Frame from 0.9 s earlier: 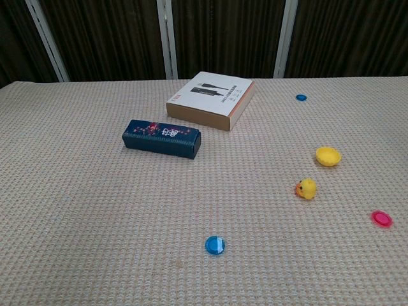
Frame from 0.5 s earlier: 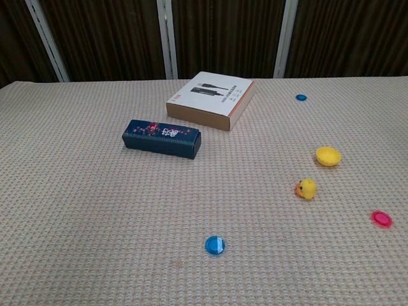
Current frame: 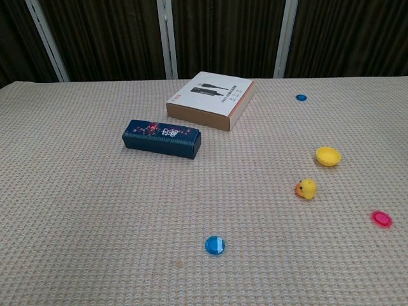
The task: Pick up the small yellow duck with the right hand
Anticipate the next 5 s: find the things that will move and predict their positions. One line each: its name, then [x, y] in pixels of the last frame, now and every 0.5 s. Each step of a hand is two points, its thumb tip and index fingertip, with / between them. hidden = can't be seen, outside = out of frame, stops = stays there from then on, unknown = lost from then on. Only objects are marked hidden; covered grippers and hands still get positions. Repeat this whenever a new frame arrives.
grey five-fingered robot hand: outside outside outside [381, 186]/[352, 119] [351, 198]/[327, 137] [322, 206]/[304, 156] [311, 207]/[298, 167] [311, 206]/[303, 175] [312, 205]/[309, 180] [309, 204]/[305, 181] [310, 185]/[308, 162]

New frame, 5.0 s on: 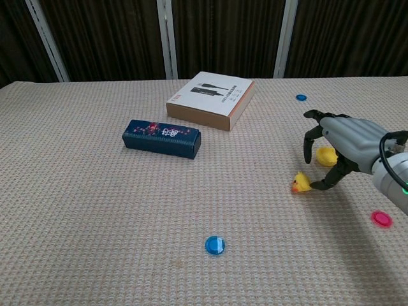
small yellow duck: [301, 183] [302, 188] [301, 191] [302, 191] [306, 179] [310, 151] [313, 147] [317, 150] [322, 152] [327, 152] [332, 154]
grey five-fingered robot hand: [310, 185]/[308, 162] [310, 193]/[307, 172] [307, 201]/[299, 177] [306, 202]/[300, 180] [309, 189]/[305, 168] [313, 161]/[308, 141] [316, 155]/[312, 137] [319, 157]/[315, 140] [324, 161]/[319, 142] [329, 160]/[325, 142] [334, 163]/[324, 138]

